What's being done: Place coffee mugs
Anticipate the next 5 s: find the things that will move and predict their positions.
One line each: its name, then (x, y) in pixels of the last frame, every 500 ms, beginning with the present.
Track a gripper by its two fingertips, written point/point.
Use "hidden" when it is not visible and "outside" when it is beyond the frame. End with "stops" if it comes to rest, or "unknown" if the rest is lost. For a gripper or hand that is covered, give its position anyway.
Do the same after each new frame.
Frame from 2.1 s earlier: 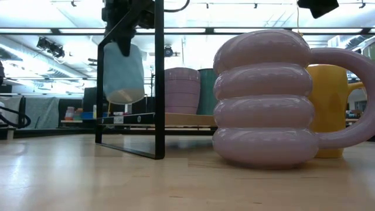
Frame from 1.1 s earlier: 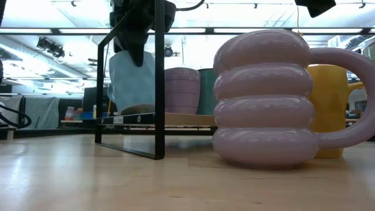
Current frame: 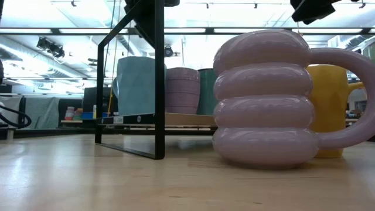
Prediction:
light green mug with white handle: (374, 85) (374, 85) (374, 85) (374, 85) hidden (374, 59) (296, 56) hidden hidden hidden hidden
robot's left gripper: (159, 51)/(158, 46) (159, 47)/(157, 44) (152, 41)/(150, 38) (157, 33)/(156, 30) (156, 30)/(155, 27) (155, 27)/(154, 23) stops
robot's right gripper: (317, 3)/(295, 18) outside/(308, 23) outside outside outside outside (312, 44)/(309, 45) (258, 58)/(257, 59) (251, 69)/(250, 70) (253, 72)/(251, 73) (250, 72)/(248, 74)

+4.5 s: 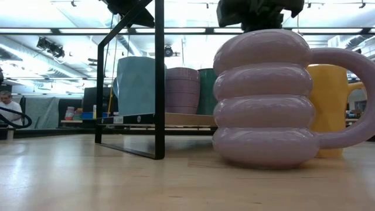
pink bubble mug: (280, 98) (280, 98) (280, 98) (280, 98) (280, 98) (280, 98) (280, 98) (280, 98) (281, 98) (279, 56) (245, 60)
robot's right gripper: (253, 72)/(251, 73) (250, 72)/(248, 74) (250, 81)/(246, 81) (253, 79)/(249, 80) (250, 51)/(245, 54) (264, 7)/(254, 22) (334, 1)/(314, 29) (338, 54)/(321, 70) (331, 94)/(325, 98) (330, 50)/(325, 57) (249, 34)/(250, 38)

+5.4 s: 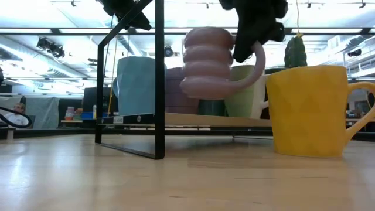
pink bubble mug: (217, 63) (222, 76) (224, 84) stops
yellow faceted mug: (315, 111) (315, 111) (315, 111) (315, 111) (315, 111) (315, 111) (315, 111) (312, 109) (296, 92) (256, 42) (222, 56)
robot's right gripper: (235, 56)/(237, 59) (242, 74)/(244, 76) (237, 75)/(240, 78) (235, 71)/(240, 75) (243, 45)/(246, 50) (344, 29)/(343, 37) outside (361, 99)/(357, 106) (340, 84)/(339, 89) (284, 14)/(285, 24) (223, 41)/(227, 46)

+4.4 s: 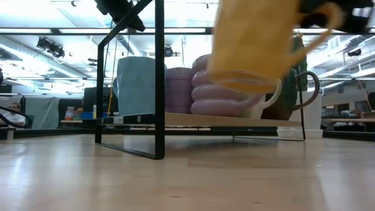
yellow faceted mug: (262, 39) (229, 53) (196, 67) (177, 73) (172, 74) stops
robot's left gripper: (144, 30)/(142, 25) (147, 29)/(145, 24) (138, 38)/(136, 34) (136, 41)/(133, 36) (136, 40)/(133, 36) (143, 28)/(139, 24) (142, 21)/(140, 16) (131, 32)/(130, 27) (121, 33)/(119, 28) (109, 35)/(105, 29) (104, 32)/(100, 25)
robot's right gripper: (306, 16)/(306, 27) (231, 37)/(235, 43) (197, 47)/(203, 53) (198, 58)/(204, 64) (187, 49)/(210, 71) outside/(228, 13) outside/(252, 5) outside/(272, 3) outside/(288, 14) outside/(301, 14) (304, 4)/(296, 21)

